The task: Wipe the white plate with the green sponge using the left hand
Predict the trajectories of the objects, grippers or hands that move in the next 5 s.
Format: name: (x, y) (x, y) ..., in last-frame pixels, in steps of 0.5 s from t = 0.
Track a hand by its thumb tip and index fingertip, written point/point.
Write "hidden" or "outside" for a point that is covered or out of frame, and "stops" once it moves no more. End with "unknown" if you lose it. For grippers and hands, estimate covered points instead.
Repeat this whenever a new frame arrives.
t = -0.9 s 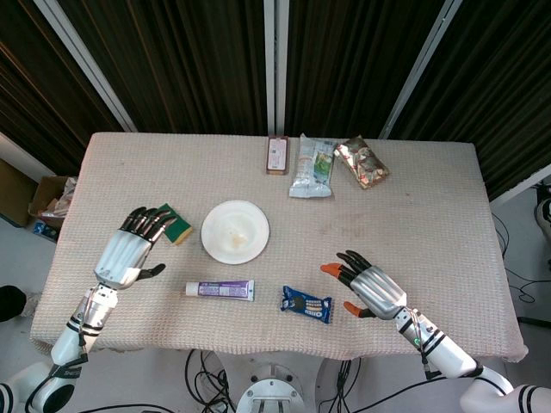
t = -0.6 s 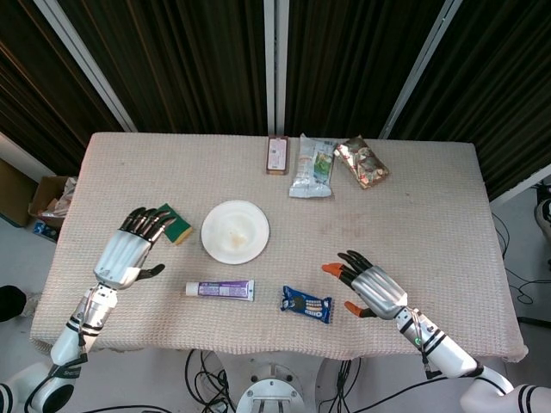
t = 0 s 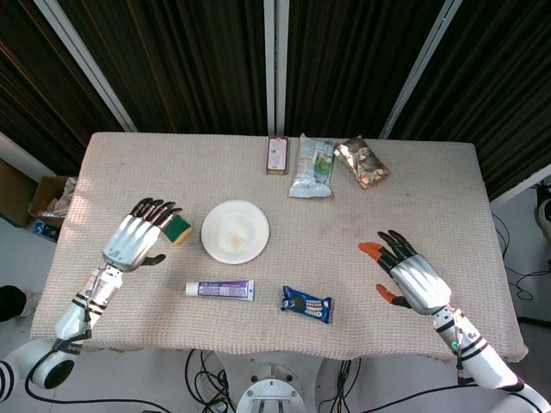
green and yellow sponge: (171, 224) (171, 224) (171, 224) (170, 224) (180, 223) (211, 222) (236, 224) (226, 221) (211, 216) (228, 219) (229, 217)
left hand: (165, 256)/(182, 210) (157, 239)/(179, 198) (164, 238)/(183, 207) (162, 235)/(177, 207) (173, 232)/(188, 206) (202, 232)/(221, 205) (227, 231)/(241, 210) (219, 231)/(227, 207) (209, 229)/(212, 203) (225, 231)/(230, 206) (226, 229)/(232, 204)
right hand: (377, 285)/(358, 245) (409, 281)/(398, 237) (407, 281)/(397, 237) (406, 281)/(394, 237) (405, 280)/(393, 236) (408, 278)/(397, 235) (412, 277)/(402, 234) (413, 279)/(404, 234) stops

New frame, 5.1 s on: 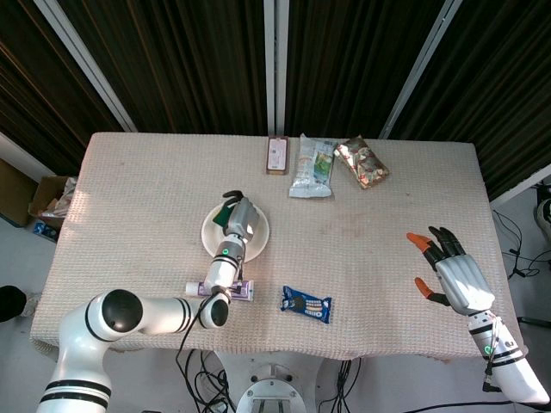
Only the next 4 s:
green and yellow sponge: (228, 216) (231, 222) (217, 217) (221, 219) (208, 213) (184, 205) (176, 210) stops
left hand: (225, 228)/(231, 203) (227, 233)/(233, 209) (215, 230)/(219, 204) (218, 231)/(223, 206) (207, 226)/(211, 201) (181, 217)/(190, 194) (168, 217)/(174, 182) (128, 221)/(124, 176) (76, 263)/(66, 220)
right hand: (416, 278)/(406, 234) (417, 279)/(408, 235) (416, 280)/(407, 236) (417, 280)/(409, 236) (416, 280)/(408, 236) (413, 280)/(404, 236) (415, 280)/(407, 235) (427, 279)/(421, 234) (433, 281)/(430, 235)

